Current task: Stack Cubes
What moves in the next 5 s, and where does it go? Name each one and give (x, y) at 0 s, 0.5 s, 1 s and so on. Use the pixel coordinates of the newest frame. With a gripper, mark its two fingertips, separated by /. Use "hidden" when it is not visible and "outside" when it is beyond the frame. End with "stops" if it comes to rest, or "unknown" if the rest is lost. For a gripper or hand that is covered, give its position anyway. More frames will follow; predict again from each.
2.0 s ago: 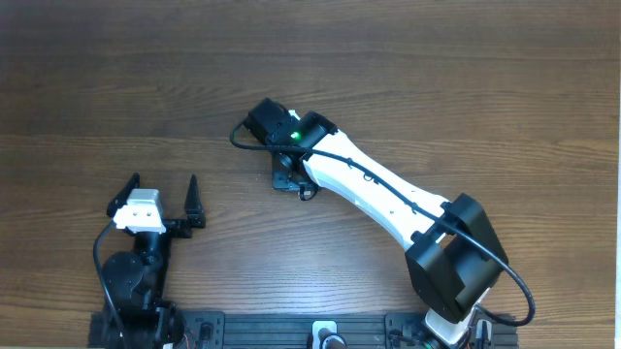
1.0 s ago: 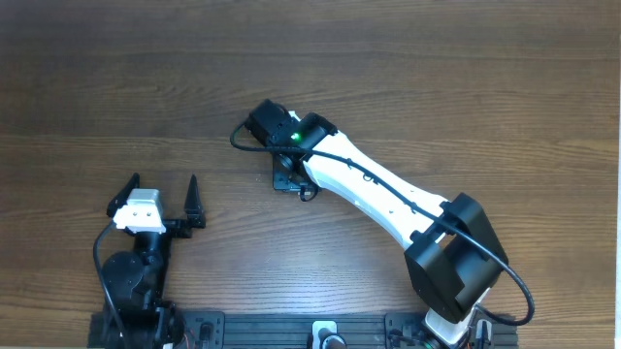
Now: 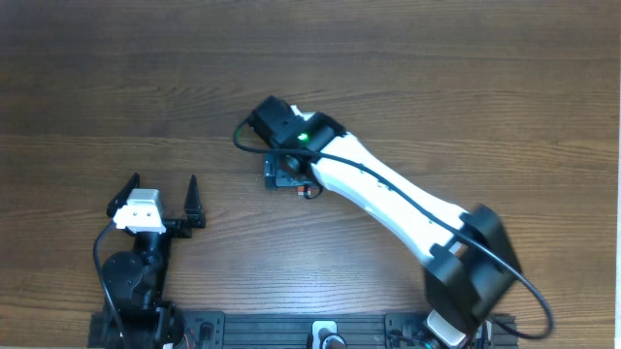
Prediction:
robot's right gripper: (280, 174)/(327, 172) (345, 163)/(396, 168) (348, 189)/(391, 191) (343, 190)/(382, 189) (348, 188)/(378, 188) (354, 188)/(371, 189) (358, 187)/(362, 188) (351, 172)/(356, 172) (306, 169)/(313, 168) (298, 171)/(305, 171) (296, 171)/(303, 171)

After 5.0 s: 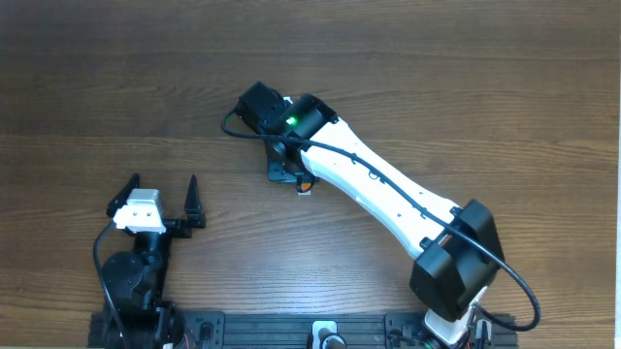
robot's right gripper: (296, 171)/(303, 171) (297, 172)/(304, 172) (299, 171)/(305, 170) (297, 169)/(304, 169) (294, 170)/(308, 170) (279, 168)/(319, 167) (316, 115)/(365, 116) (415, 154)/(470, 162) (426, 180)/(479, 186) (414, 184)/(463, 186) (409, 186)/(458, 185)

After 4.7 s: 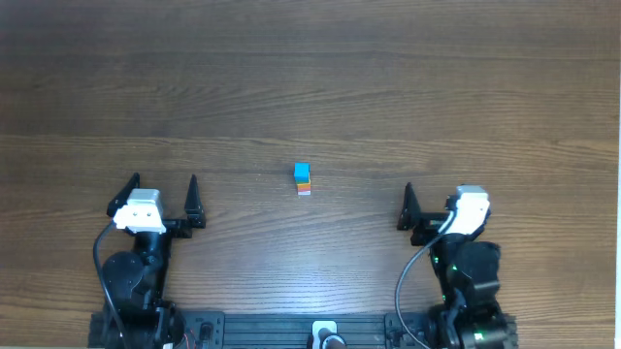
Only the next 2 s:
robot's right gripper: (410, 186)/(458, 188) (423, 181)/(473, 183) (421, 181)/(473, 178) stops

